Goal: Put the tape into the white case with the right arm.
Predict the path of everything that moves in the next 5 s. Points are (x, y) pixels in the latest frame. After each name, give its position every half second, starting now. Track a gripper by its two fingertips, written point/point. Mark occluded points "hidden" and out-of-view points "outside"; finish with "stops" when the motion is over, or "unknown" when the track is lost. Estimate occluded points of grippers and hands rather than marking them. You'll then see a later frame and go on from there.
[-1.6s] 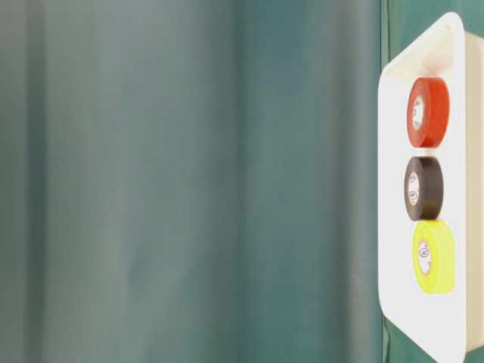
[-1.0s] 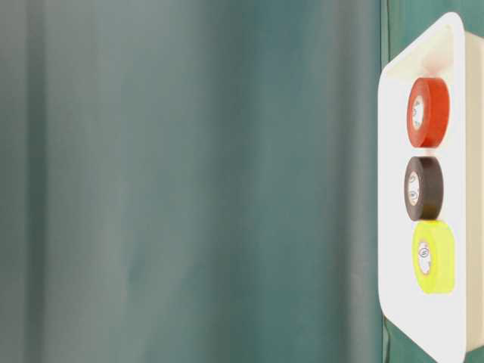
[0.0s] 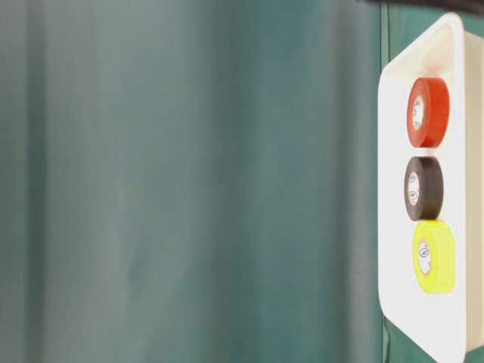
teal tape roll: hidden hidden hidden hidden hidden hidden hidden (462, 91) (428, 96) (427, 96) (451, 104)
robot's right gripper: outside outside outside outside outside outside outside (446, 97)/(440, 98) (404, 104)/(400, 104) (404, 94)/(398, 93) (423, 93)/(386, 87)

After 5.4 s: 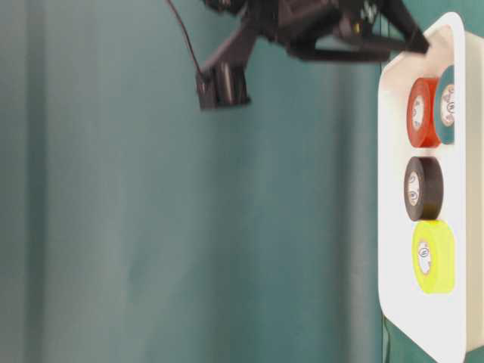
robot's right gripper: (421, 49)/(384, 48) outside outside outside outside outside outside outside outside outside outside

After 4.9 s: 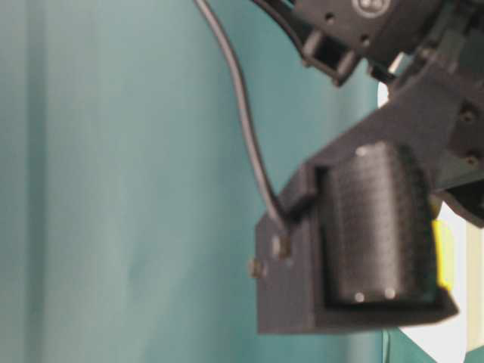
blue tape roll: hidden hidden hidden hidden (475, 221) (437, 212) (422, 187) (424, 190) (449, 187) stops
robot's right gripper: outside outside outside outside (452, 219)/(445, 216) (404, 207)/(400, 204) (395, 177)/(391, 174) (394, 192)/(391, 189) (412, 200)/(386, 175) (392, 172)/(364, 147) (385, 54)/(360, 45)

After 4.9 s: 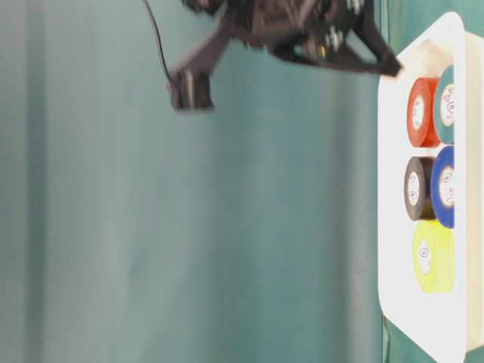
robot's right gripper: (391, 76)/(364, 63) outside outside outside outside outside outside/(466, 12) outside outside outside outside

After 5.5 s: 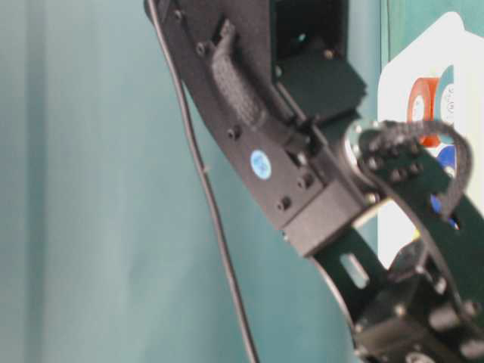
white tape roll: hidden hidden hidden hidden hidden (446, 354) (423, 321) (413, 285) (429, 273) (445, 290) (445, 290)
robot's right gripper: outside outside outside outside outside outside/(399, 361) (379, 324)/(376, 317) (381, 272)/(377, 267) (391, 261)/(385, 254) (401, 279)/(375, 245) (380, 216)/(356, 190)

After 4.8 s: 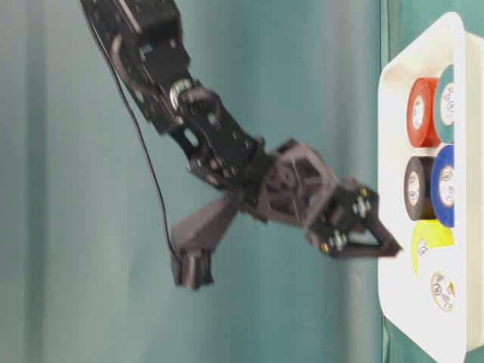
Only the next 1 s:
robot's right gripper: (390, 256)/(365, 224) (370, 159)/(350, 142) (364, 61)/(347, 58)

